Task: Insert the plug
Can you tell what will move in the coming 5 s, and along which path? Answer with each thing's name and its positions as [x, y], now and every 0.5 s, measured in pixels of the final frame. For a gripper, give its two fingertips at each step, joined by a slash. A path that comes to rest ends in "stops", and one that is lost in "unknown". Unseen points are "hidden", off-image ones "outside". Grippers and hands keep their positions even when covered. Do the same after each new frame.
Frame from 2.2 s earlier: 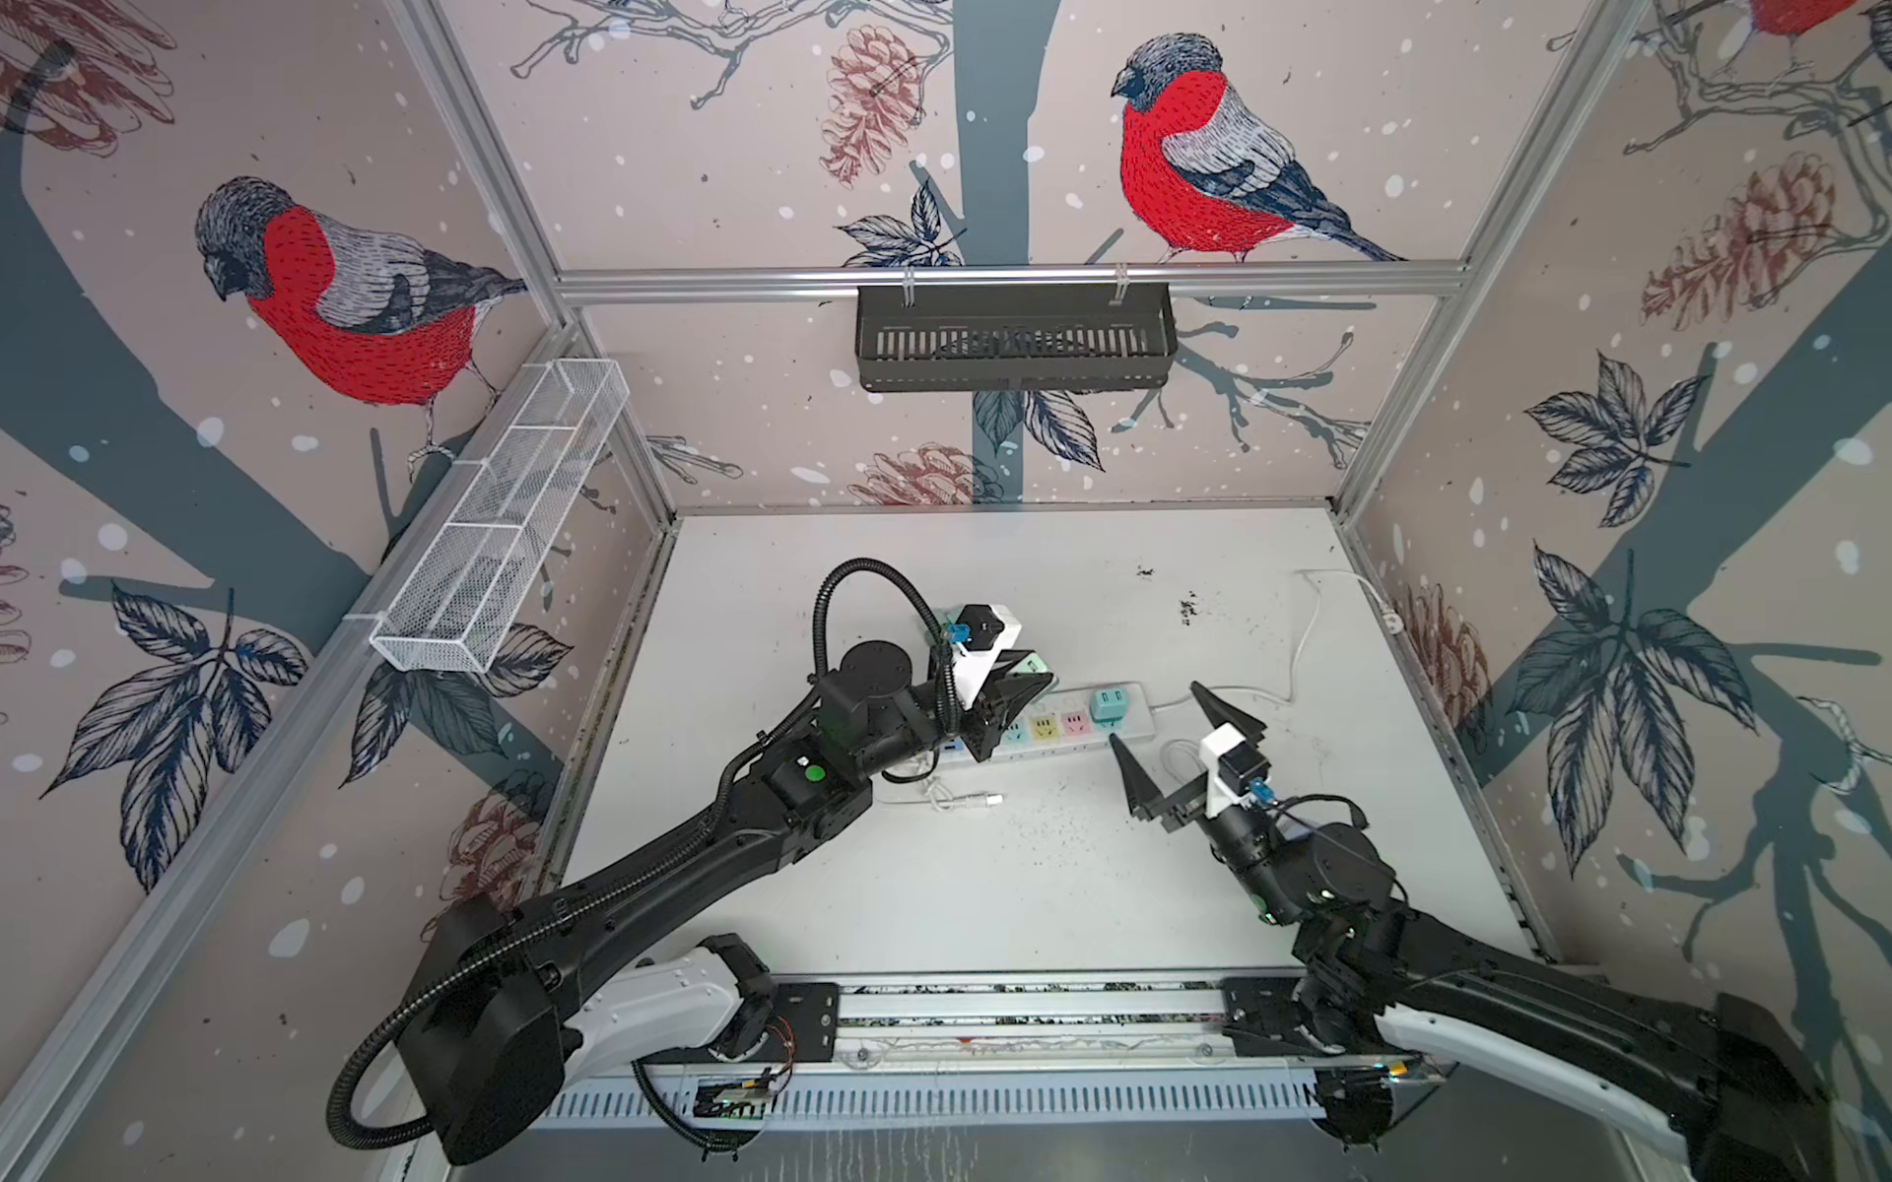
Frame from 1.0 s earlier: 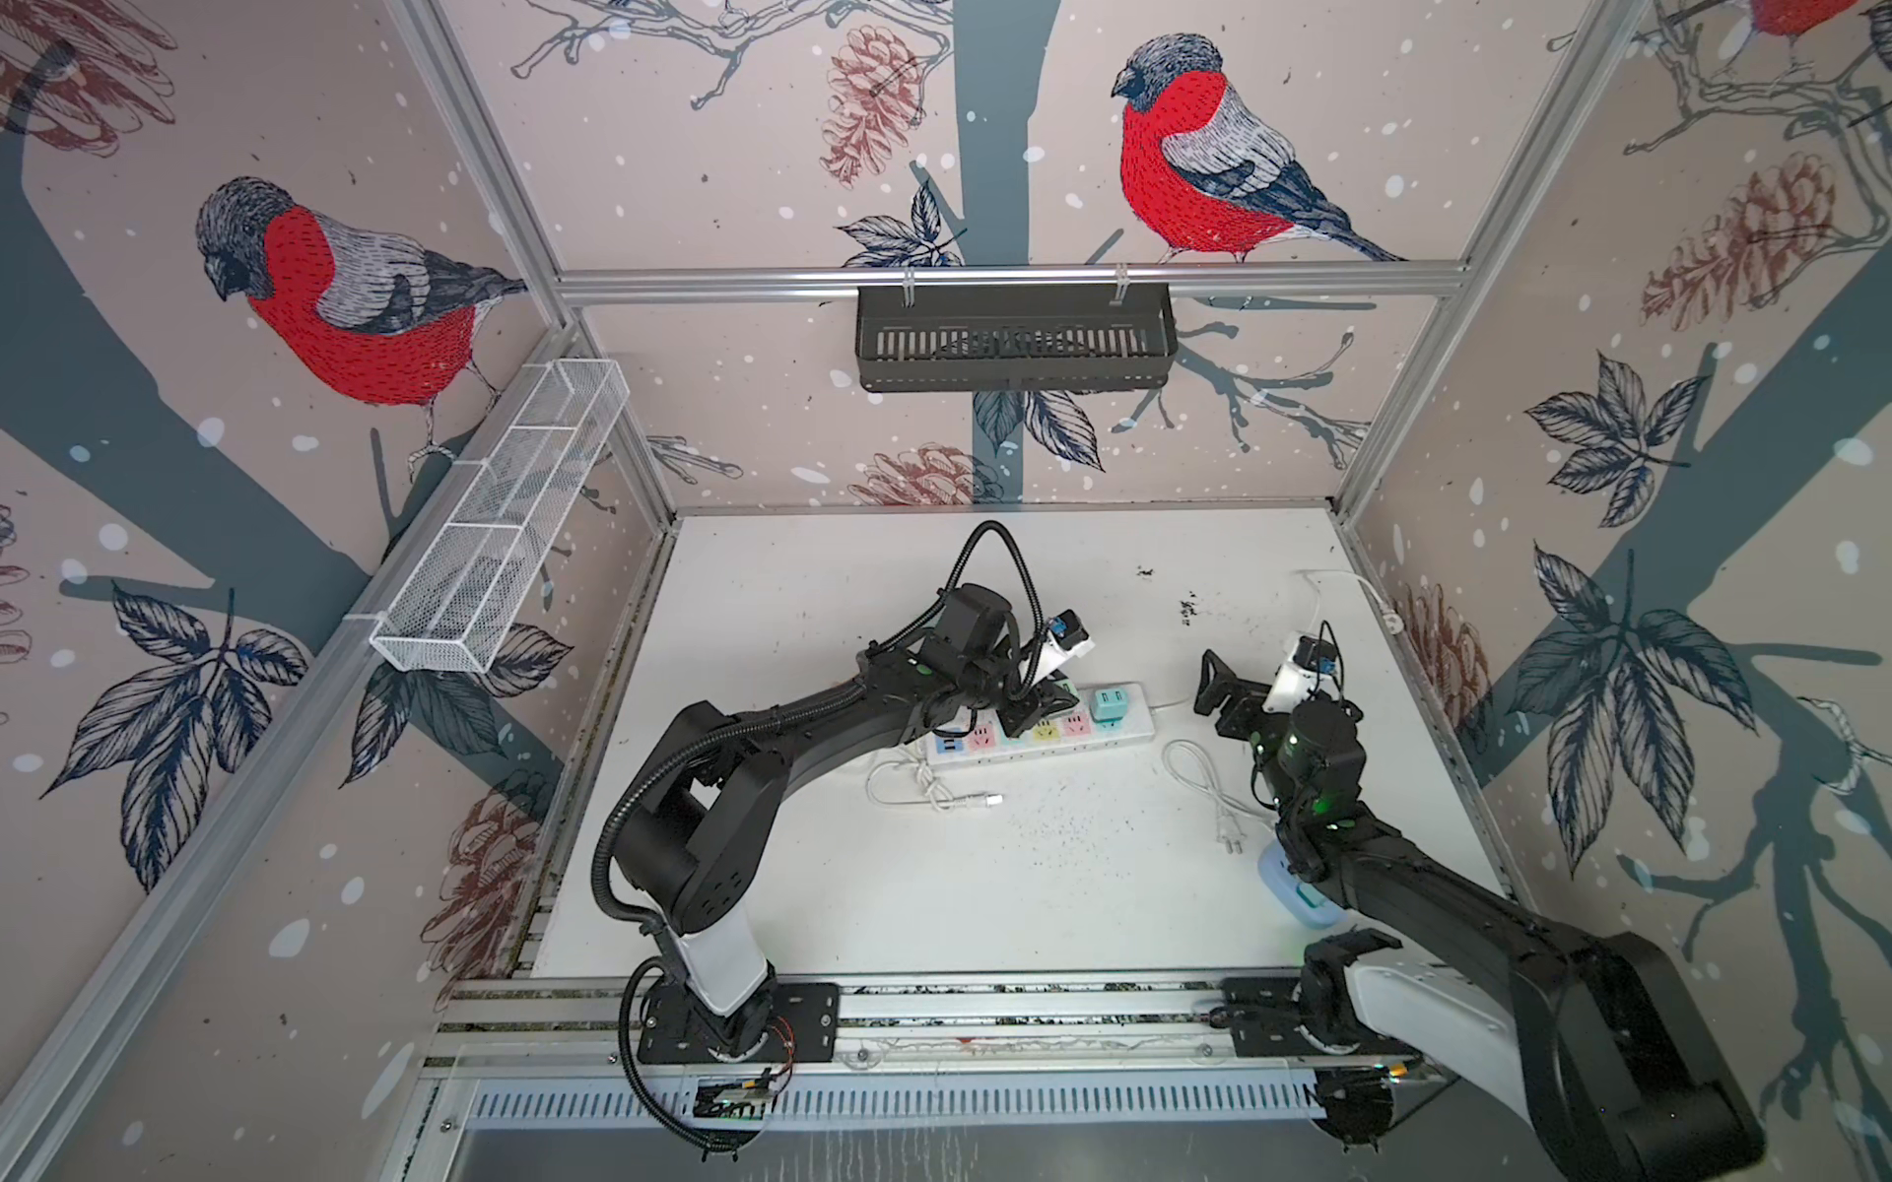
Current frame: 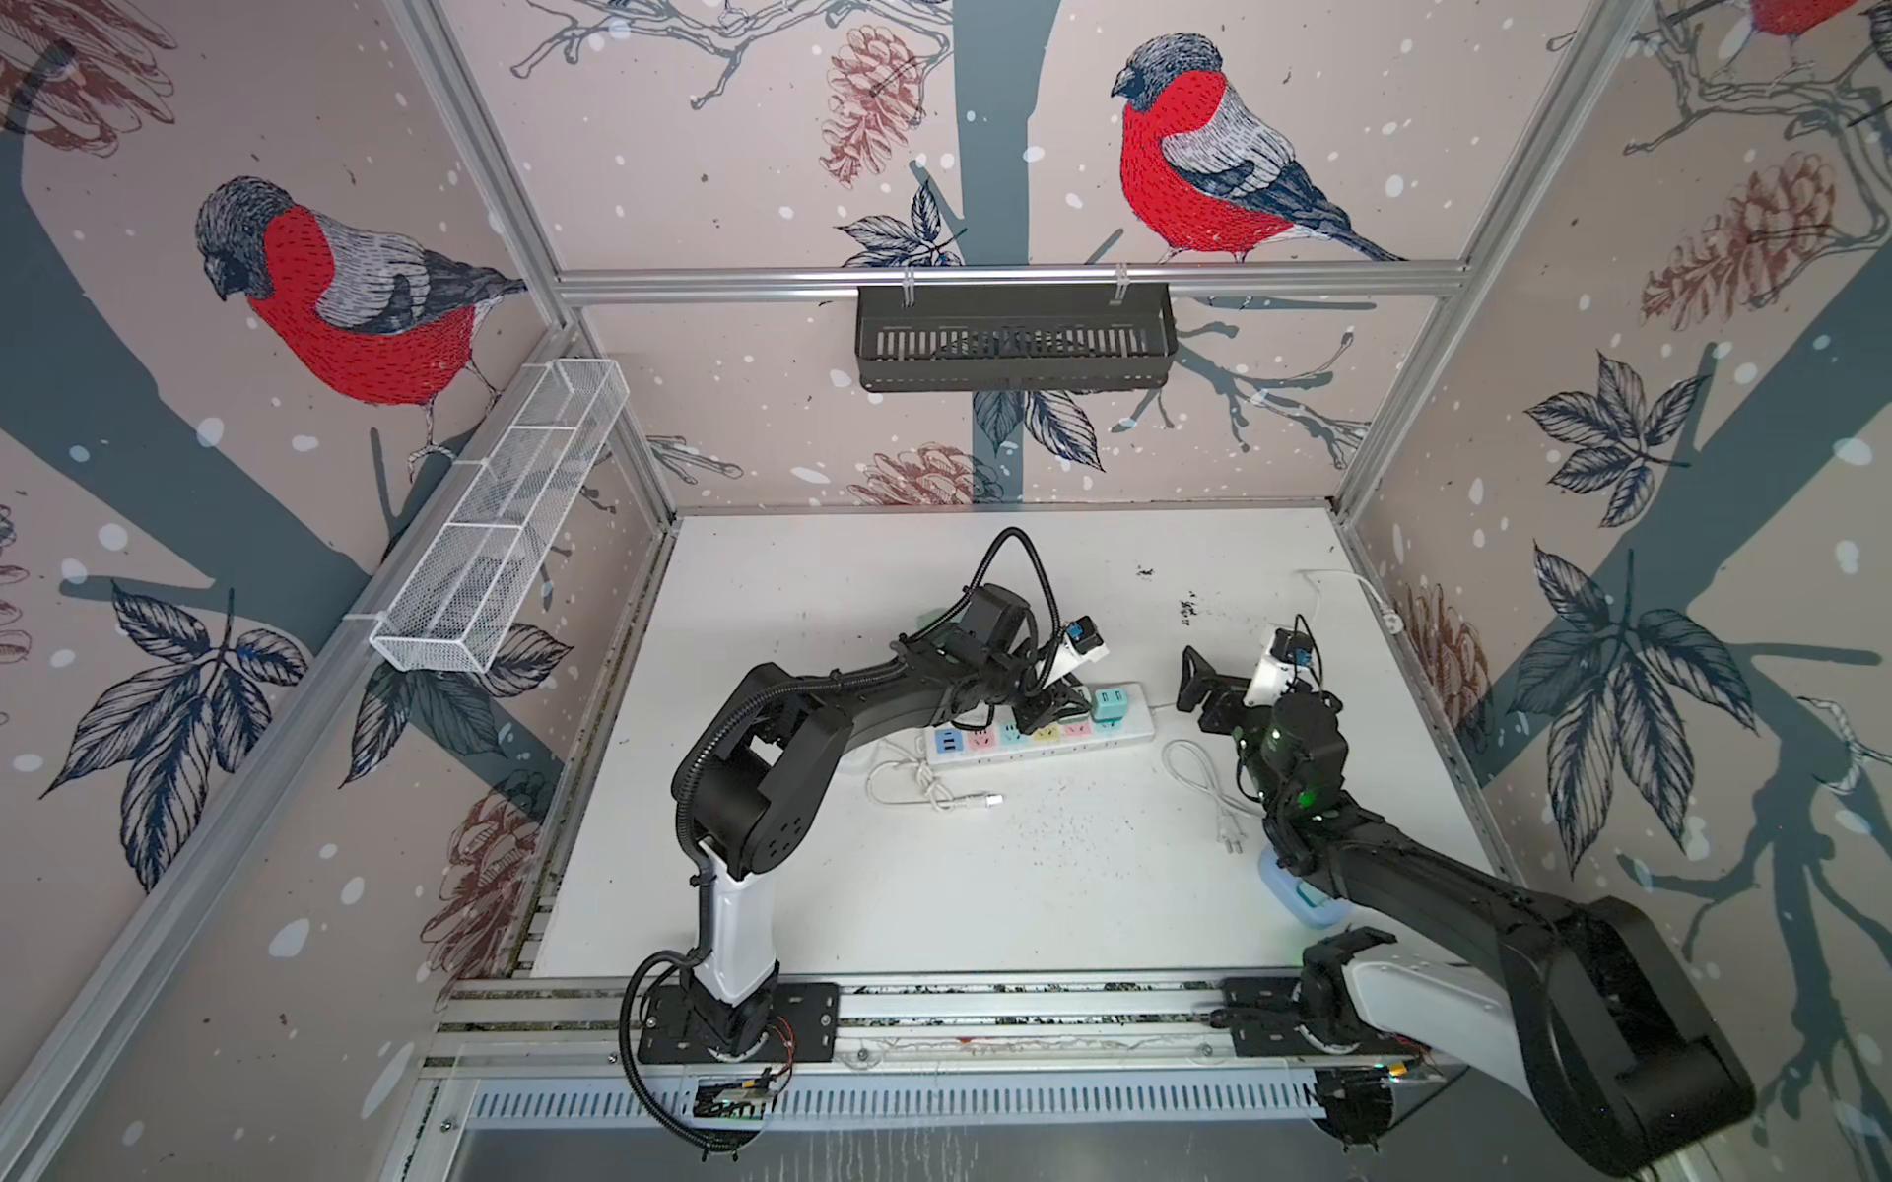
robot's left gripper: [1083, 690]/[1090, 707] [1085, 695]/[1092, 713] [1087, 693]/[1093, 711] [1085, 692]/[1092, 710] [1088, 696]/[1094, 714] [1075, 685]/[1092, 742] [1016, 640]/[1065, 711] [889, 625]/[967, 654] [805, 635]/[883, 636] [788, 642]/[865, 639] [780, 646]/[856, 641]
robot's right gripper: [1188, 650]/[1258, 660] [1184, 651]/[1255, 660] [1182, 650]/[1253, 659] [1179, 651]/[1251, 658] [1176, 651]/[1248, 658] [1174, 648]/[1246, 655] [1168, 650]/[1241, 655] [1148, 651]/[1220, 650] [1088, 628]/[1157, 624] [970, 605]/[1028, 592] [946, 624]/[985, 612]

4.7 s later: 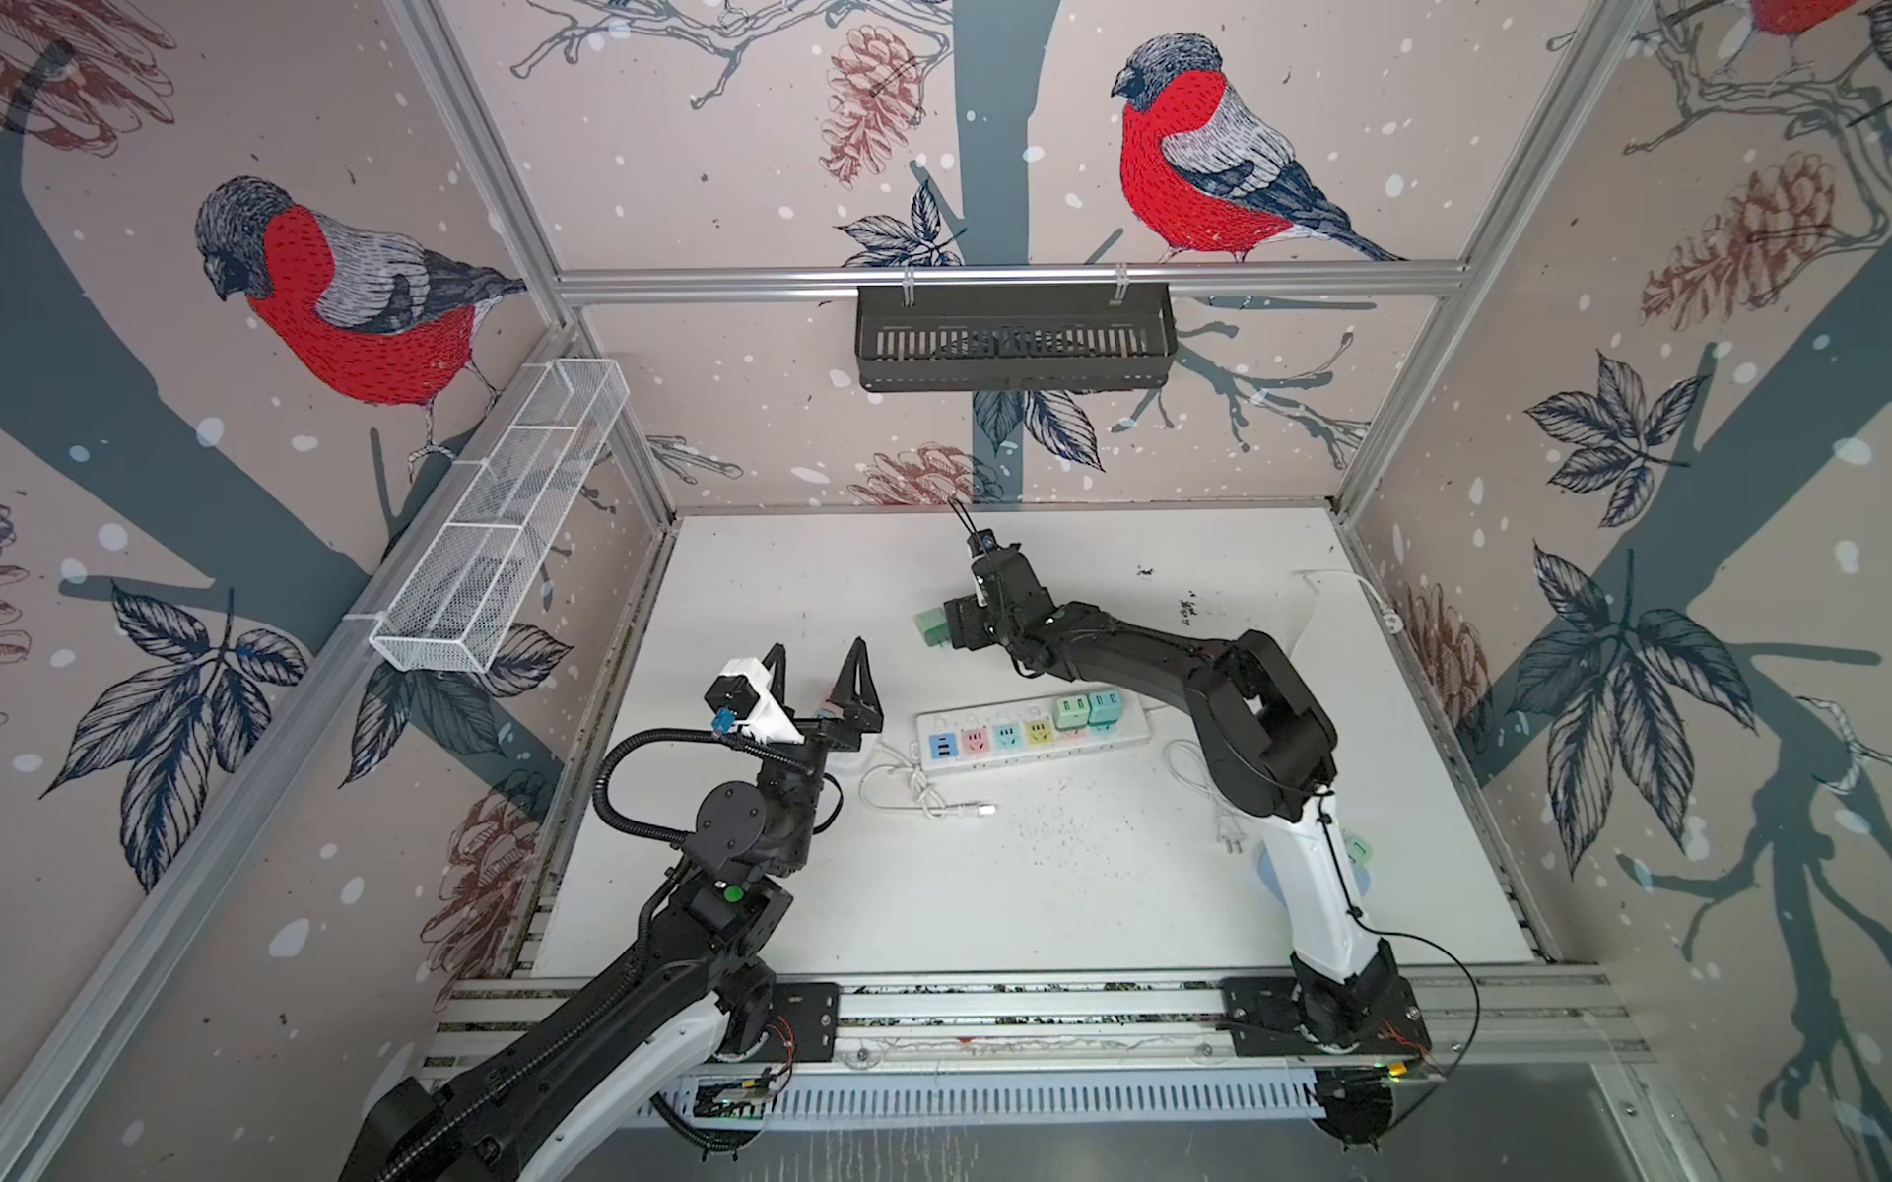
teal plug adapter: hidden hidden hidden hidden hidden [1044, 641] [1089, 667] [1123, 686] [1116, 714] stops
robot's left gripper: [784, 646]/[861, 642] [776, 648]/[853, 643] [777, 649]/[853, 643] [777, 649]/[852, 643] [788, 640]/[861, 636] [823, 622]/[896, 630] [879, 610]/[947, 635] [974, 617]/[1036, 671] [1035, 637]/[1085, 709] [1100, 677]/[1128, 739] [1115, 692]/[1133, 737]
robot's right gripper: [947, 611]/[998, 596] [948, 631]/[982, 619] [949, 631]/[983, 620] [951, 627]/[975, 618] [956, 621]/[982, 611] [1008, 643]/[1037, 631] [1085, 677]/[1116, 662] [1096, 688]/[1129, 667] [1096, 727]/[1126, 698] stops

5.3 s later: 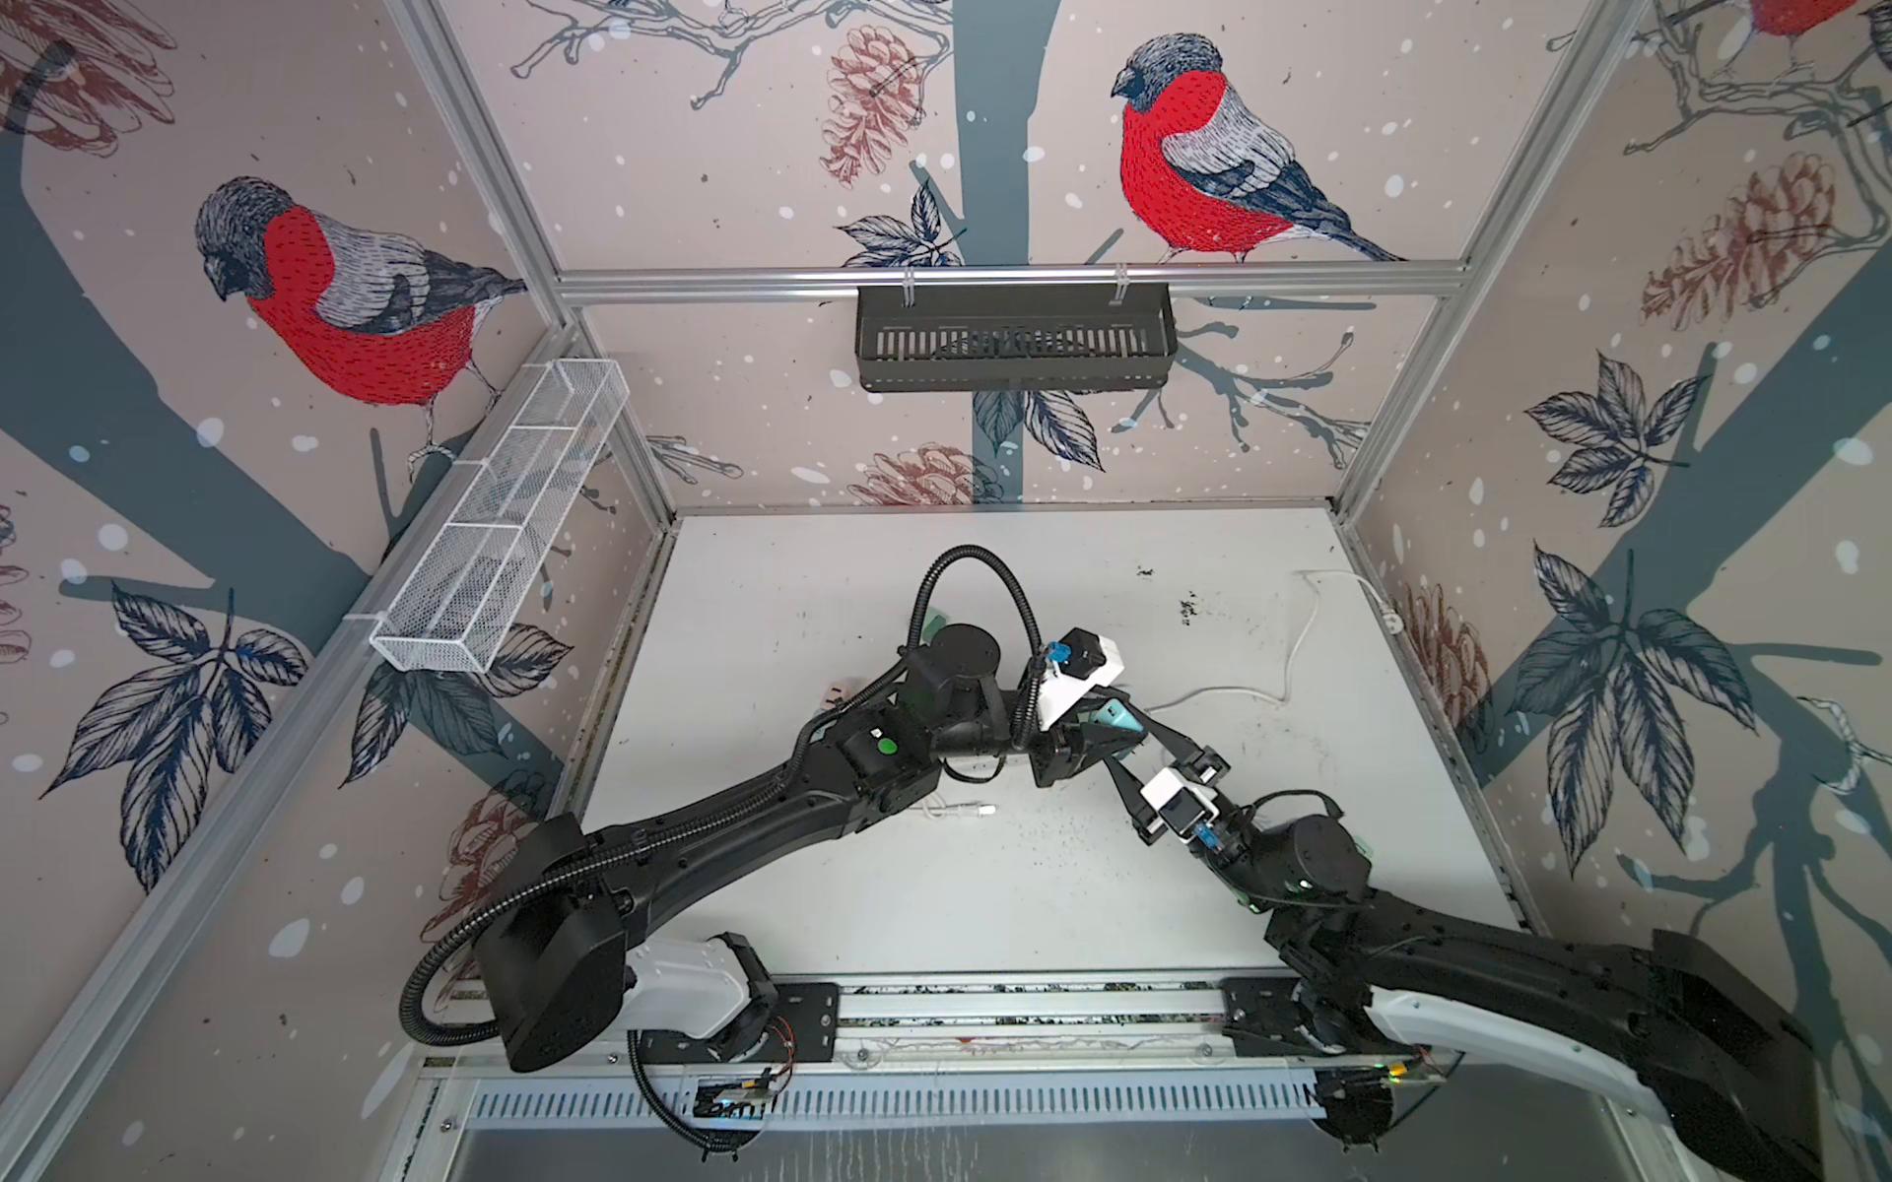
teal plug adapter: [1115, 718] [1117, 715] [1073, 700] hidden hidden hidden hidden hidden hidden hidden hidden
robot's left gripper: [1127, 699]/[1141, 737] [1139, 704]/[1148, 728] [1080, 683]/[1095, 705] [1039, 656]/[1055, 675] [1025, 662]/[1039, 680] [1038, 686]/[1049, 705] [1051, 701]/[1059, 721] stops
robot's right gripper: [1092, 736]/[1122, 706] [1100, 736]/[1134, 705] [1104, 754]/[1181, 692] [1189, 689]/[1271, 671] [1183, 659]/[1256, 653] [1173, 677]/[1242, 666] stops

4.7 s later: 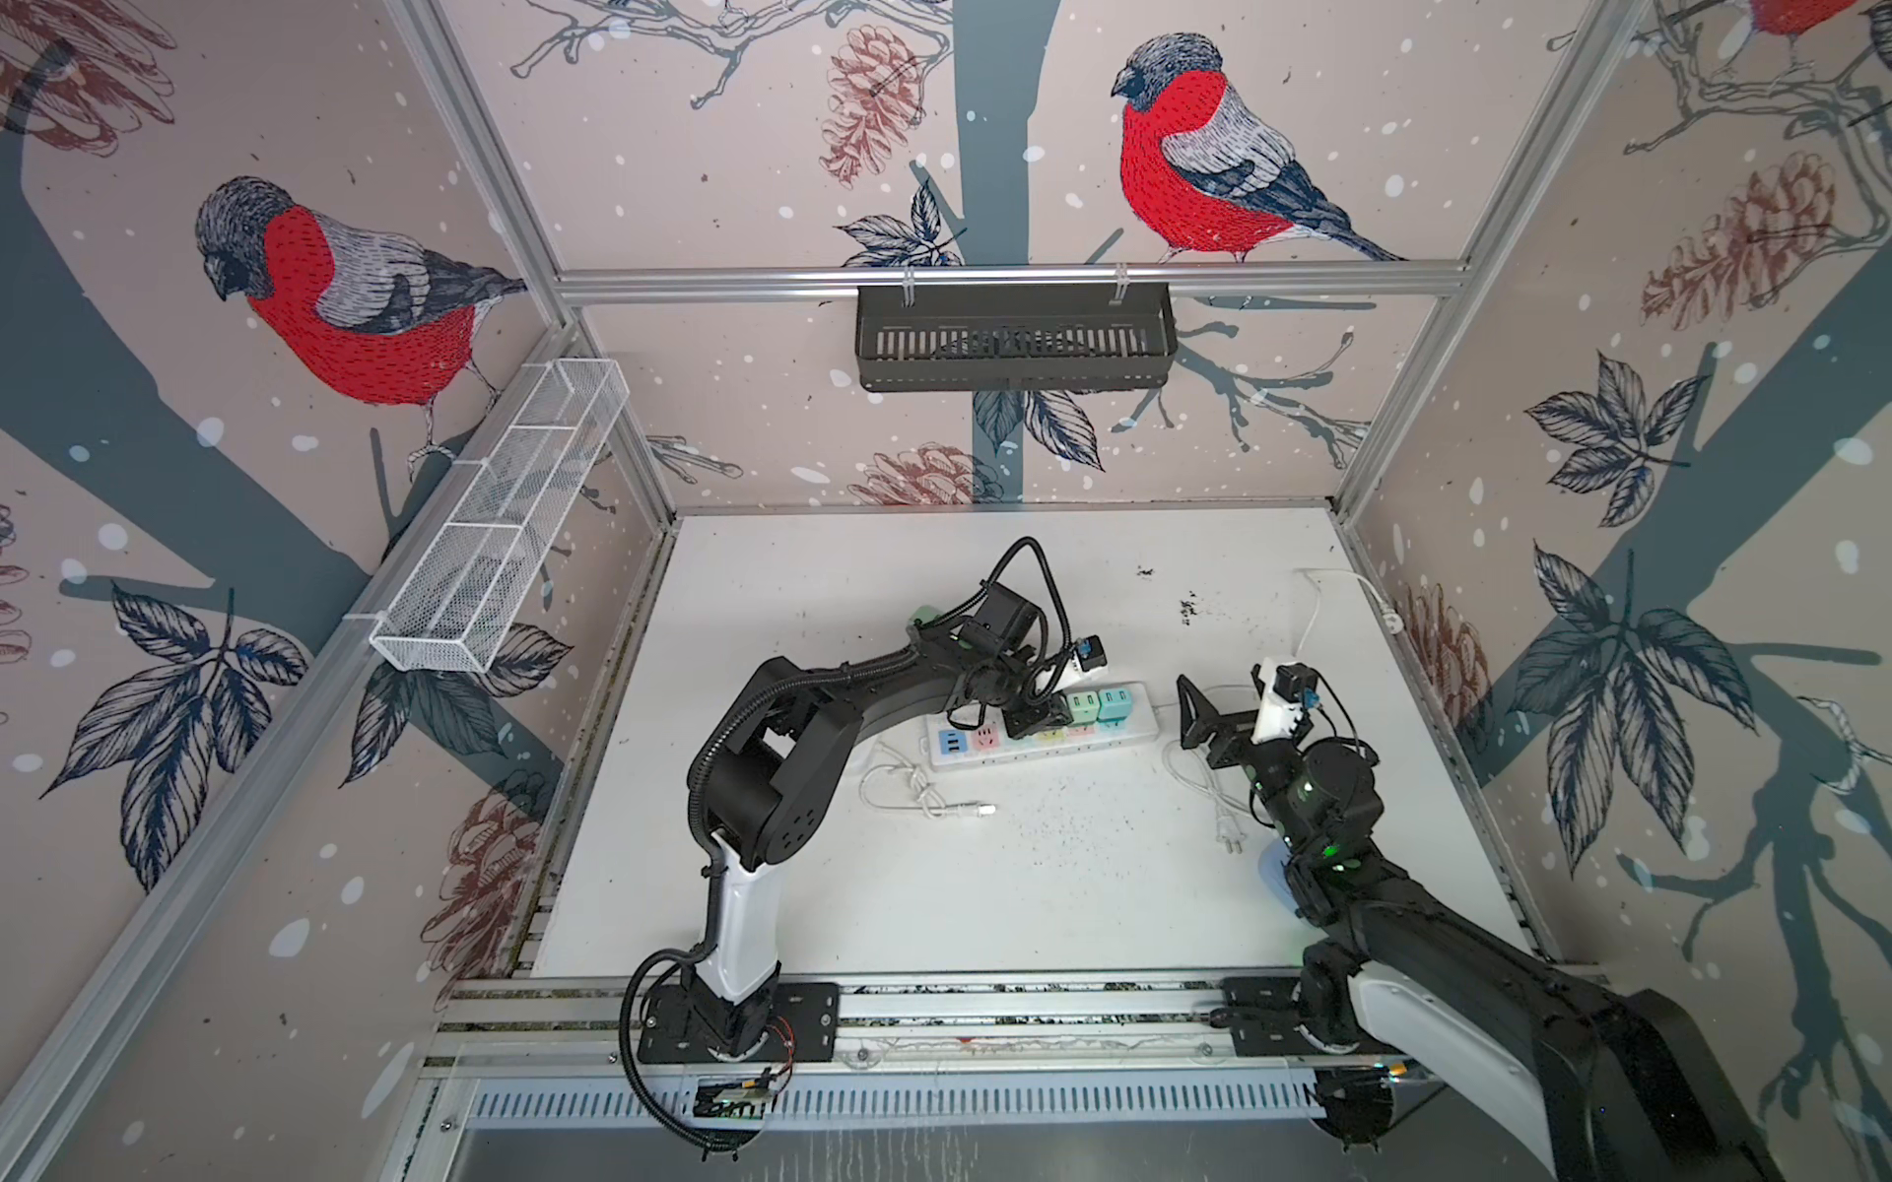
green plug adapter: [925, 624] [925, 624] [925, 624] [925, 624] [925, 624] [925, 624] [925, 624] [925, 624] [935, 626] [952, 631] [971, 637]
robot's left gripper: [1065, 704]/[1070, 723] [1064, 705]/[1069, 723] [1046, 682]/[1066, 747] [983, 665]/[1026, 738] [877, 574]/[951, 581] [837, 583]/[907, 565] [871, 584]/[937, 574] [895, 594]/[953, 581] [920, 620]/[975, 605] [936, 618]/[990, 606] [984, 624]/[1038, 624]
robot's right gripper: [1181, 679]/[1251, 669] [1181, 679]/[1251, 669] [1180, 679]/[1251, 669] [1190, 672]/[1262, 669] [1186, 656]/[1259, 666] [1220, 646]/[1293, 672] [1231, 654]/[1303, 686] [1220, 653]/[1293, 683] stops

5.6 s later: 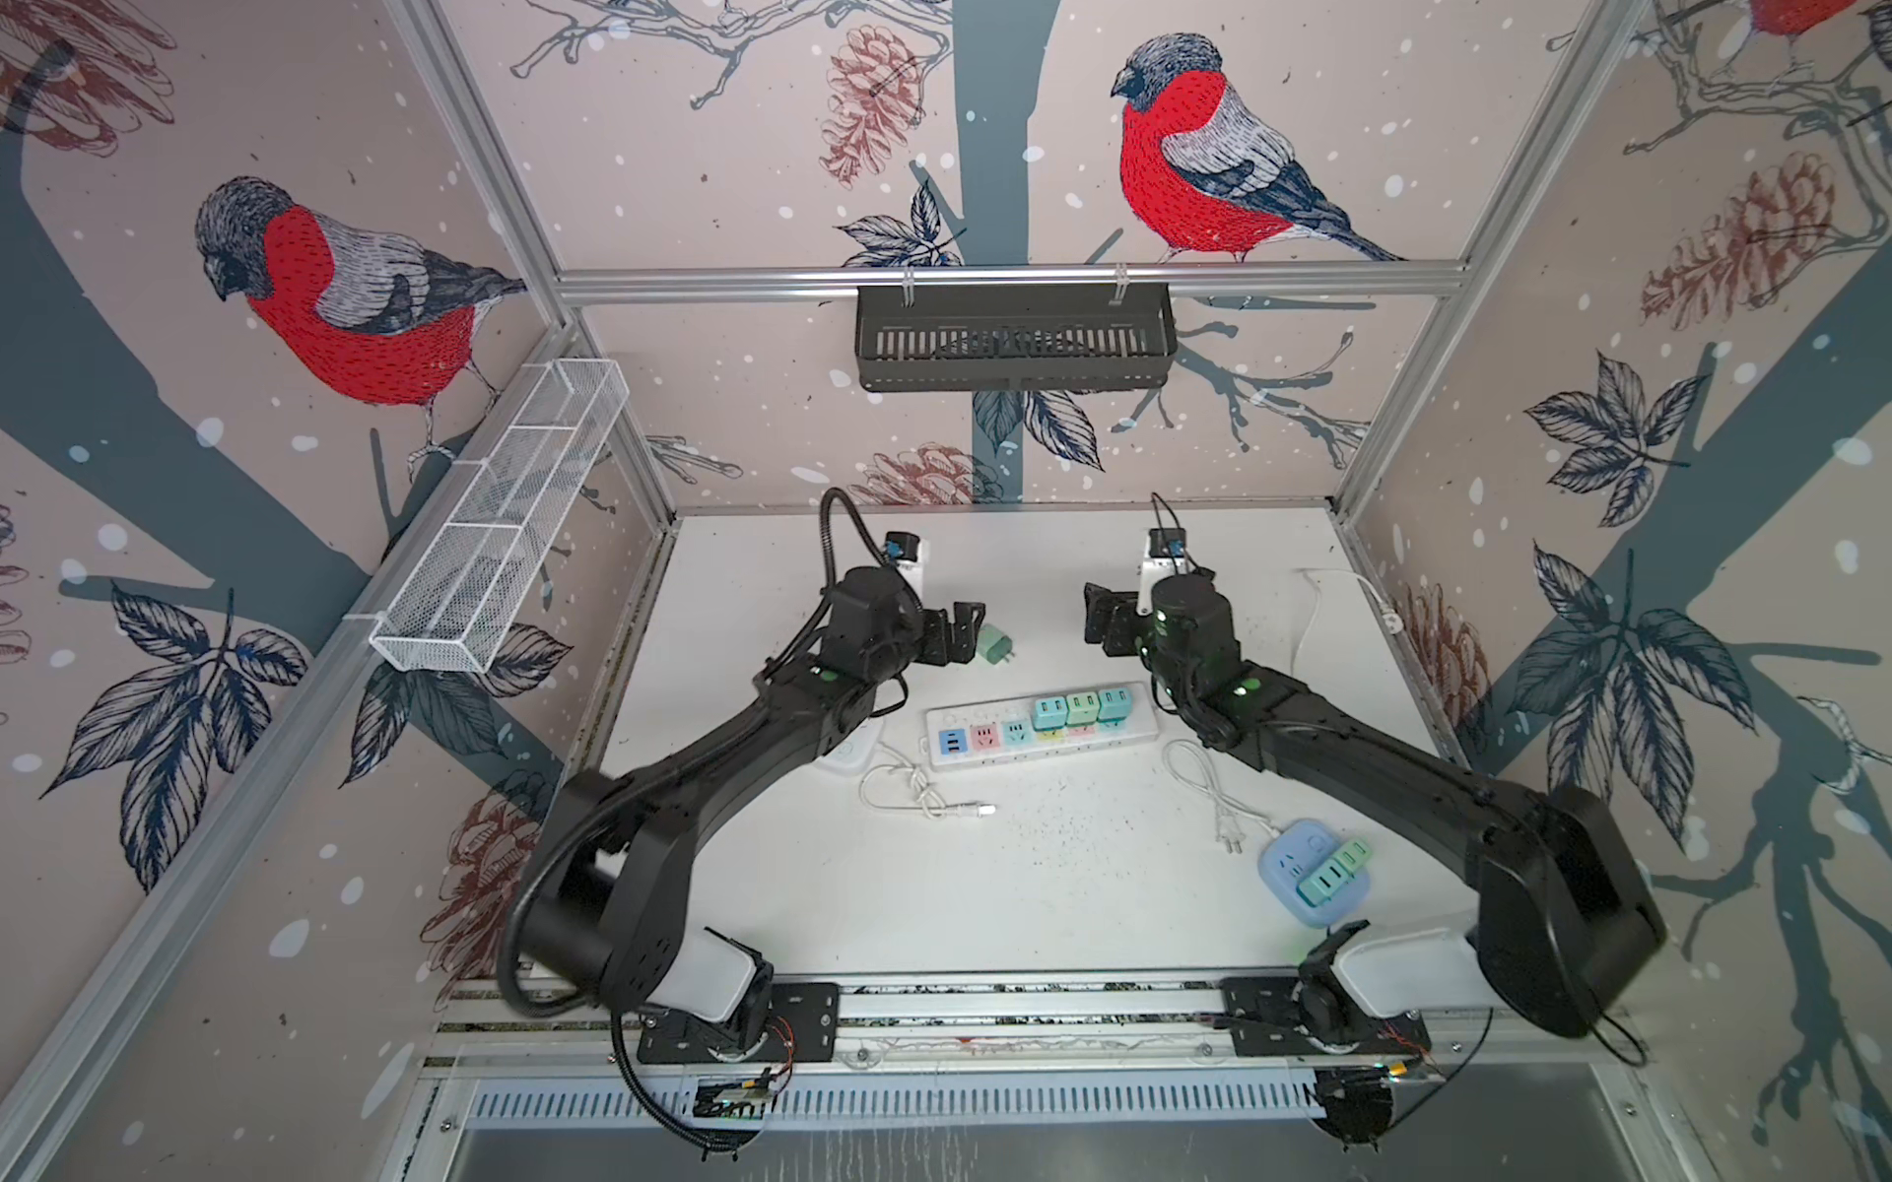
green plug adapter: [993, 644] [990, 641] hidden hidden hidden [1023, 641] [1091, 658] [1133, 672] [1141, 691] [1123, 699] [1103, 699]
robot's left gripper: [918, 603]/[983, 610] [809, 606]/[884, 597] [780, 612]/[852, 595] [778, 613]/[848, 594] [778, 613]/[848, 593] [787, 604]/[857, 589] [799, 610]/[864, 601] [881, 592]/[936, 608] [976, 609]/[1029, 646] [1041, 628]/[1089, 676] [1069, 644]/[1110, 697]
robot's right gripper: [1087, 587]/[1151, 586] [1000, 612]/[1052, 601] [970, 635]/[1013, 618] [967, 655]/[1000, 639] [970, 651]/[993, 641] [973, 635]/[1000, 622] [1073, 672]/[1103, 657] [1116, 681]/[1147, 666] [1129, 692]/[1160, 675] [1091, 720]/[1119, 692] [1076, 706]/[1104, 678]

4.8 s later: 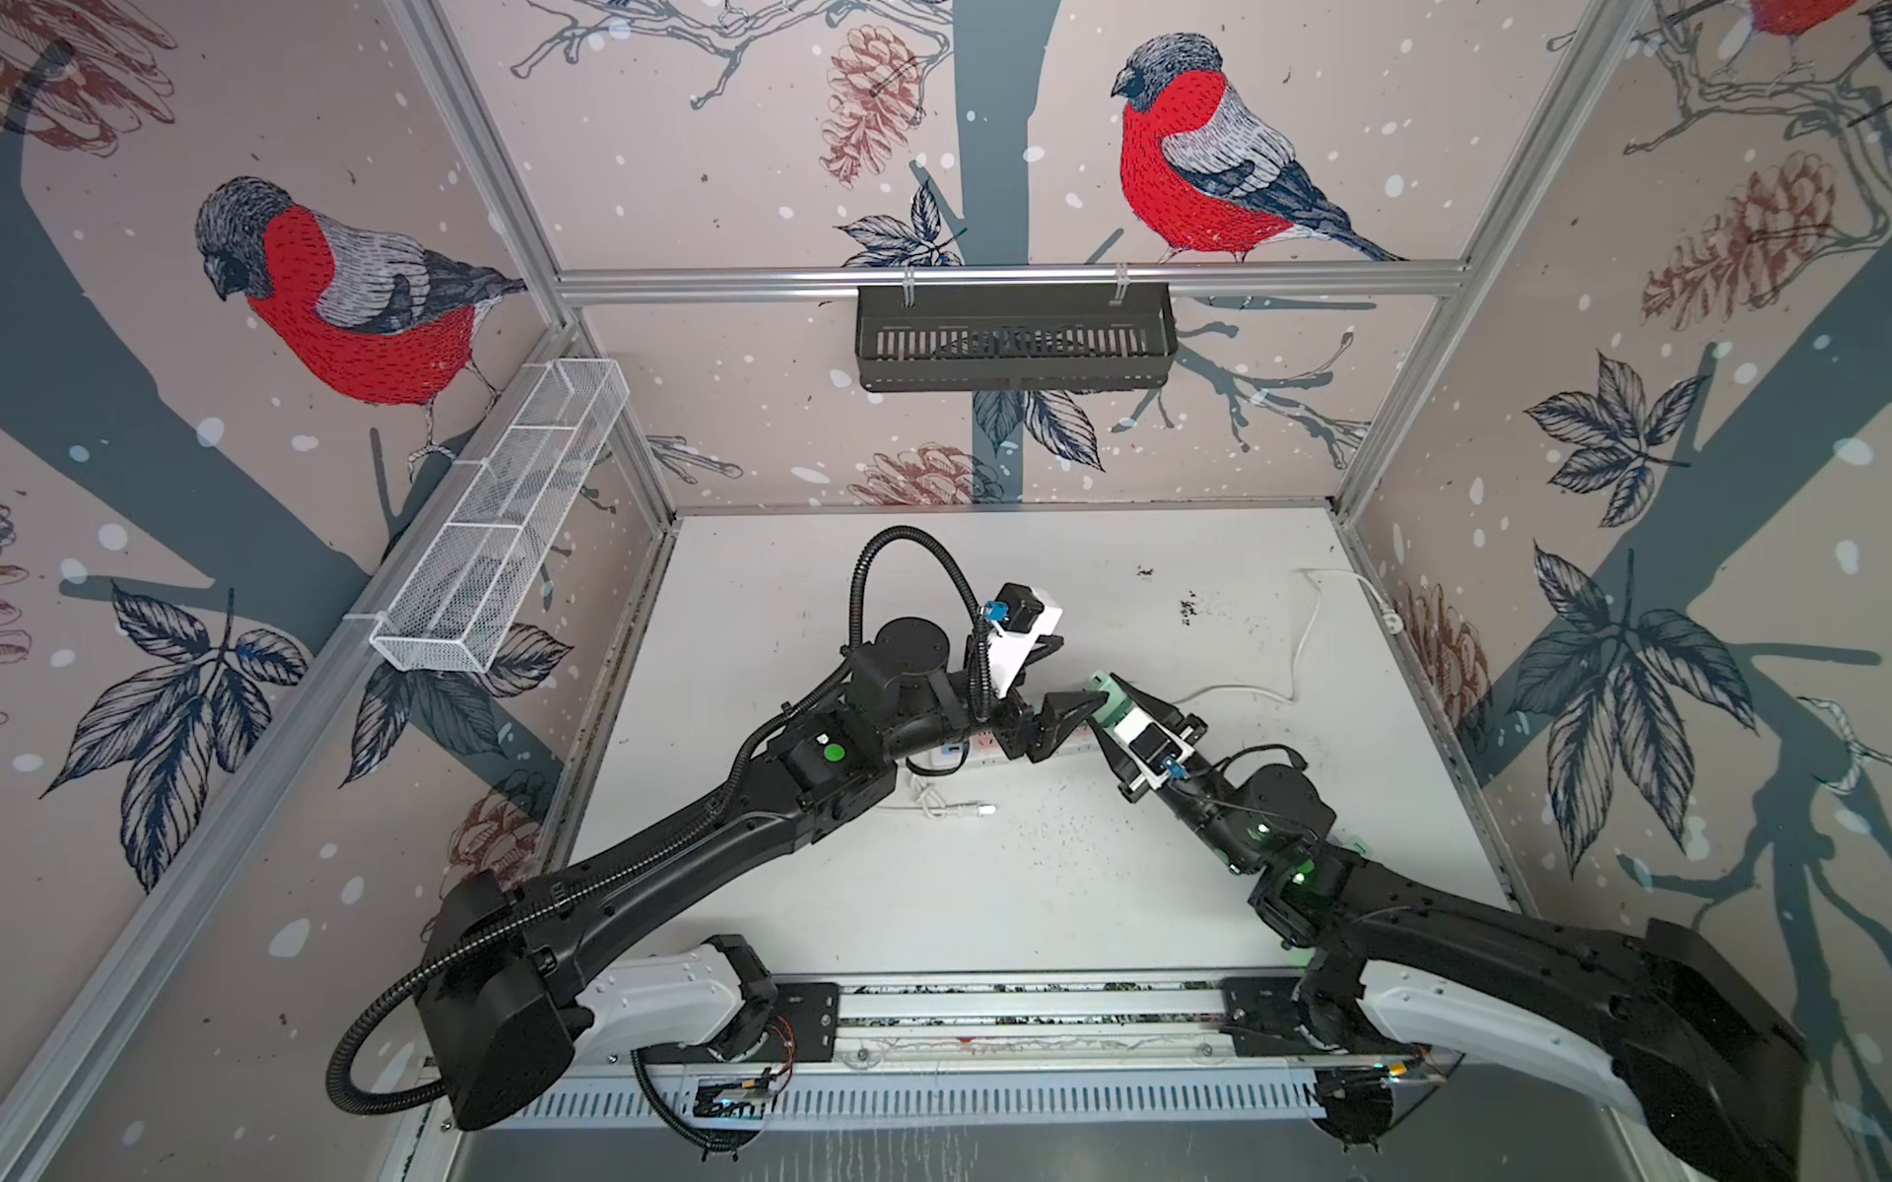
green plug adapter: [1109, 700] [1099, 698] [1105, 702] [1110, 699] [1107, 690] [1055, 662] hidden hidden hidden hidden hidden
robot's left gripper: [1064, 643]/[1106, 696] [1081, 652]/[1117, 703] [1090, 654]/[1124, 703] [1100, 662]/[1129, 707] [1122, 683]/[1132, 699] [1061, 650]/[1079, 668] [1015, 636]/[1033, 653] [1010, 653]/[1025, 670] [1017, 685]/[1028, 704] [1012, 696]/[1022, 714] [1022, 703]/[1030, 721]
robot's right gripper: [1080, 707]/[1109, 678] [1073, 707]/[1102, 678] [1087, 721]/[1117, 691] [1088, 708]/[1120, 679] [1093, 704]/[1124, 676] [1085, 728]/[1160, 666] [1125, 699]/[1201, 653] [1147, 707]/[1221, 674] [1177, 698]/[1254, 679] stops

